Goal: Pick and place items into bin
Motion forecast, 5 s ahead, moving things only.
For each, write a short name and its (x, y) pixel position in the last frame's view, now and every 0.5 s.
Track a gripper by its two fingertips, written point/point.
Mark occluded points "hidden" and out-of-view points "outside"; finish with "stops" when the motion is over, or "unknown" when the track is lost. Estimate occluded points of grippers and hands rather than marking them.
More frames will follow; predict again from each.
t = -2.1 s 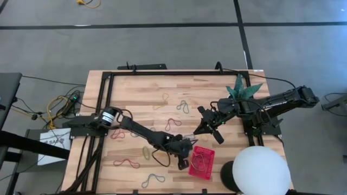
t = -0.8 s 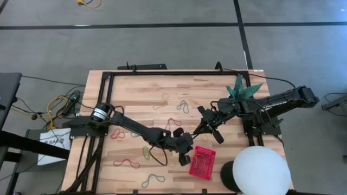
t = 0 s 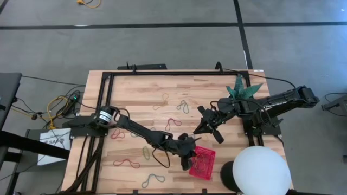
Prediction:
red rubber band: (118, 134) (118, 134) (118, 134) hidden hidden hidden hidden hidden (172, 147) (188, 154) (199, 160)
robot's left gripper: (196, 155)/(196, 155) (185, 138)/(185, 138) (146, 104)/(146, 104) (128, 125)/(129, 127) (122, 132)/(125, 135) (121, 135)/(123, 138) (126, 138)/(127, 139) (146, 140)/(146, 140) (172, 146)/(172, 146) (190, 155)/(190, 155) (198, 156)/(198, 156)
robot's right gripper: (194, 134)/(194, 134) (193, 133)/(193, 133) (194, 133)/(194, 133) (194, 133)/(193, 133) (194, 133)/(193, 133) (193, 133)/(193, 133) (193, 133)/(193, 133) (192, 131)/(192, 131) (183, 123)/(183, 123) (179, 112)/(179, 112) (180, 111)/(180, 111)

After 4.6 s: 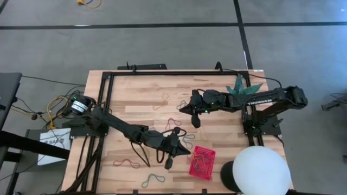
red rubber band: (191, 156) (201, 161) (205, 163) (202, 160) stops
robot's left gripper: (190, 153)/(190, 153) (201, 158)/(201, 158) (206, 160)/(206, 162) (195, 153)/(195, 156) (188, 151)/(188, 154) (190, 154)/(190, 157) (191, 157)/(191, 158) (197, 151)/(197, 151) (199, 157)/(199, 157) (197, 154)/(197, 158) (174, 128)/(175, 132)
robot's right gripper: (179, 111)/(179, 111) (181, 111)/(181, 111) (184, 112)/(184, 112) (188, 114)/(188, 114) (188, 114)/(188, 114) (188, 114)/(188, 114) (188, 114)/(188, 114) (188, 113)/(188, 113) (188, 109)/(188, 109) stops

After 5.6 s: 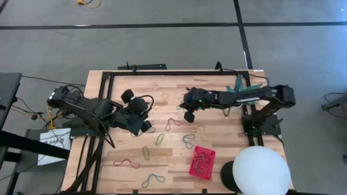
robot's left gripper: (149, 103)/(151, 107) (144, 101)/(147, 105) (144, 102)/(146, 106) (144, 102)/(146, 106) (144, 102)/(146, 106) (144, 102)/(146, 106) (144, 103)/(146, 107) (144, 104)/(146, 108) (144, 108)/(146, 112) (144, 108)/(146, 112) (150, 113)/(152, 116)
robot's right gripper: (179, 106)/(179, 106) (186, 103)/(186, 102) (185, 102)/(186, 100) (184, 102)/(186, 99) (184, 103)/(186, 100) (184, 104)/(185, 102) (184, 112)/(184, 112) (201, 140)/(201, 140) (203, 156)/(203, 156) (197, 155)/(197, 152) (195, 156)/(195, 153)

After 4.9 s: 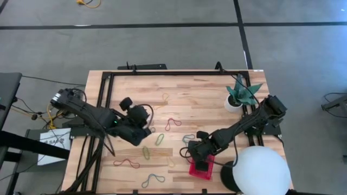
yellow rubber band: (162, 102) hidden (162, 102) (162, 102) (166, 113) (173, 130) (180, 148) (190, 160) (199, 165) stops
robot's left gripper: (147, 111)/(149, 115) (152, 102)/(154, 106) (159, 102)/(161, 105) (161, 102)/(162, 105) (162, 105)/(163, 106) (169, 110)/(169, 110) (183, 137)/(183, 137) (194, 159)/(194, 159) (198, 158)/(198, 158) (197, 159)/(197, 162) (186, 139)/(186, 143)
robot's right gripper: (195, 156)/(195, 153) (199, 149)/(199, 146) (197, 139)/(197, 136) (193, 136)/(194, 133) (192, 139)/(192, 136) (194, 145)/(194, 142) (196, 144)/(197, 142) (196, 139)/(197, 136) (197, 139)/(198, 137) (197, 141)/(198, 139) (192, 135)/(193, 133)

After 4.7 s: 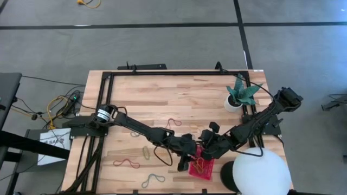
red rubber band: (172, 124) (172, 124) (172, 124) (172, 124) (172, 124) (181, 136) hidden (199, 158) (200, 157) stops
robot's left gripper: (195, 155)/(195, 159) (179, 129)/(179, 133) (164, 109)/(165, 114) (162, 111)/(164, 116) (162, 111)/(164, 116) (161, 111)/(163, 115) (161, 111)/(163, 115) (162, 111)/(163, 116) (161, 111)/(163, 115) (152, 110)/(154, 114) (146, 111)/(148, 115)
robot's right gripper: (197, 142)/(198, 139) (187, 134)/(187, 131) (174, 125)/(175, 123) (172, 119)/(173, 117) (172, 123)/(172, 121) (176, 132)/(176, 132) (199, 156)/(199, 156) (202, 159)/(202, 158) (200, 152)/(200, 149) (195, 126)/(195, 124) (196, 125)/(197, 123)

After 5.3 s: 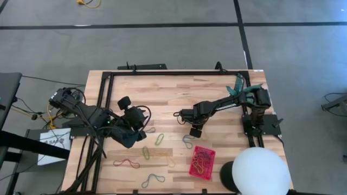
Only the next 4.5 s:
pink plastic basket: (202, 163) (202, 163) (202, 163) (203, 164) (208, 170) stops
red rubber band: (198, 161) (198, 161) (198, 161) (199, 162) (205, 167) stops
red rubber band: (202, 159) (202, 159) (202, 159) (203, 160) (209, 167) stops
teal rubber band: (201, 156) (201, 156) (201, 156) (202, 157) (209, 163) stops
yellow rubber band: (198, 165) (198, 165) (198, 165) (199, 165) (204, 170) stops
red rubber band: (202, 155) (202, 155) (202, 155) (203, 156) (210, 163) stops
yellow rubber band: (201, 132) (201, 133) (202, 144) (207, 160) (204, 158) (198, 149) (205, 163) (206, 168) stops
robot's right gripper: (197, 126)/(197, 124) (196, 127)/(196, 127) (198, 142)/(198, 142) (210, 159)/(210, 159) (206, 157)/(206, 157) (195, 141)/(195, 141) (211, 162)/(211, 162) (210, 164)/(210, 164) (207, 166)/(206, 165) (206, 166)/(204, 164)

